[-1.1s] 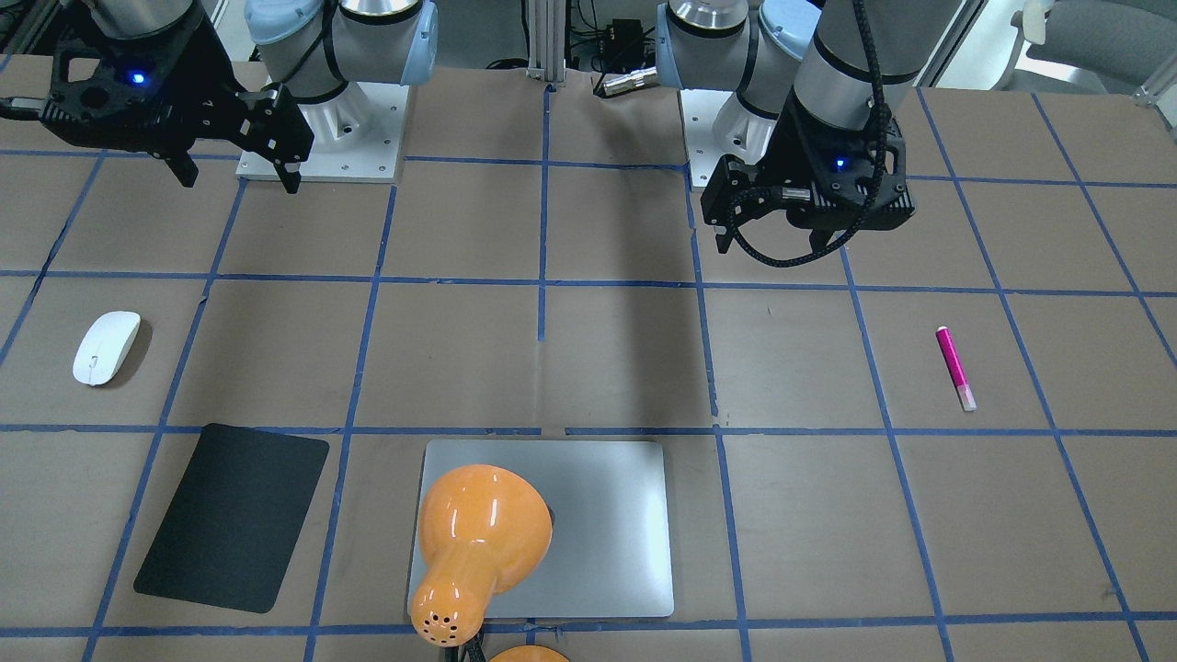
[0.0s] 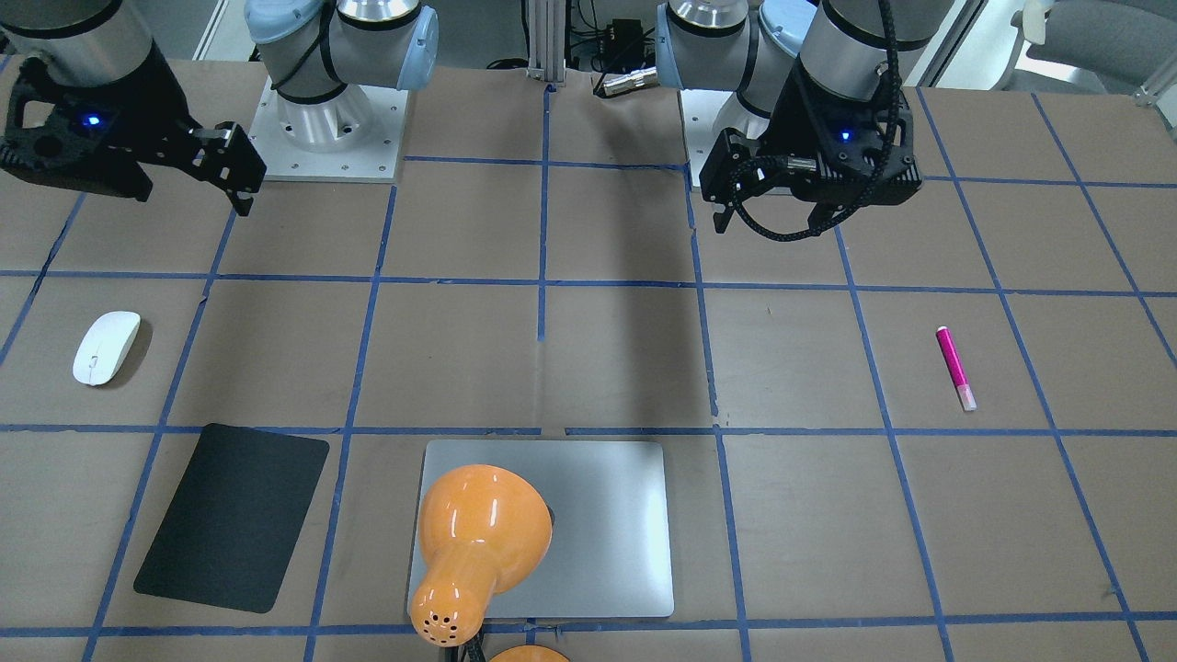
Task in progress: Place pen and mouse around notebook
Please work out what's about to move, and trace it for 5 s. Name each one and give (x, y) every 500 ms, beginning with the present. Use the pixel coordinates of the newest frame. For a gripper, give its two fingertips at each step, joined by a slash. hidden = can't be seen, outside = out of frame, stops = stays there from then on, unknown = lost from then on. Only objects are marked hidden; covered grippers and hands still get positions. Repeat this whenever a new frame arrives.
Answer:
white computer mouse: (107, 348) (107, 348) (107, 348) (107, 348) (107, 348) (107, 348) (107, 348) (107, 348) (107, 348) (106, 349) (100, 375)
pink pen: (956, 368) (956, 368) (956, 368) (956, 368) (956, 368) (956, 368) (956, 368) (950, 365) (941, 361) (929, 357) (842, 357)
robot's left gripper: (807, 231)/(721, 228) (808, 230)/(722, 226) (810, 231)/(724, 228) (857, 248)/(778, 252) (964, 291)/(891, 292) (999, 332)/(936, 333) (977, 361)/(921, 362) (962, 373)/(934, 374) (951, 375)/(945, 375) (923, 371)/(917, 372) (856, 368)/(852, 370)
robot's right gripper: (242, 210)/(150, 196) (148, 225)/(62, 209) (99, 261)/(18, 252) (89, 304)/(18, 297) (104, 344)/(39, 337) (125, 358)/(62, 350) (128, 366)/(67, 357) (133, 357)/(72, 348) (138, 354)/(80, 346) (133, 354)/(90, 348) (119, 355)/(79, 348)

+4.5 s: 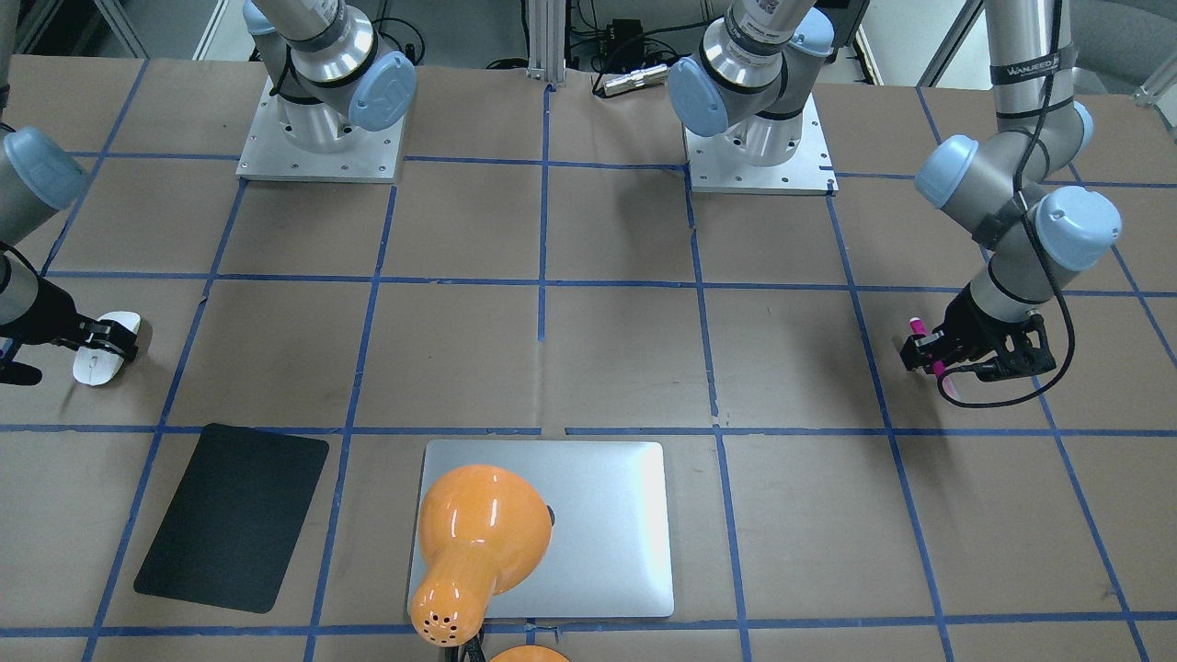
white computer mouse: (107, 348) (100, 374) (93, 400) (107, 443) (172, 529) (195, 537) (216, 539) (232, 541) stops
pink pen: (932, 357) (845, 357) (758, 358) (666, 361) (563, 367) (552, 369) stops
robot's left gripper: (925, 371)/(920, 372) (859, 368)/(854, 370) (772, 368)/(768, 372) (667, 369)/(664, 374) (565, 376)/(563, 382) (551, 372)/(549, 378) (544, 360)/(539, 377) (556, 362)/(549, 378) (615, 332)/(566, 374) (694, 301)/(619, 308) (753, 263)/(667, 251)
robot's right gripper: (133, 354)/(90, 348) (120, 355)/(80, 348) (93, 373)/(49, 368) (132, 447)/(85, 442) (200, 532)/(151, 527) (250, 545)/(201, 542) (256, 539)/(207, 535) (252, 521)/(176, 515) (218, 392)/(127, 385) (259, 270)/(165, 267) (286, 253)/(193, 248)

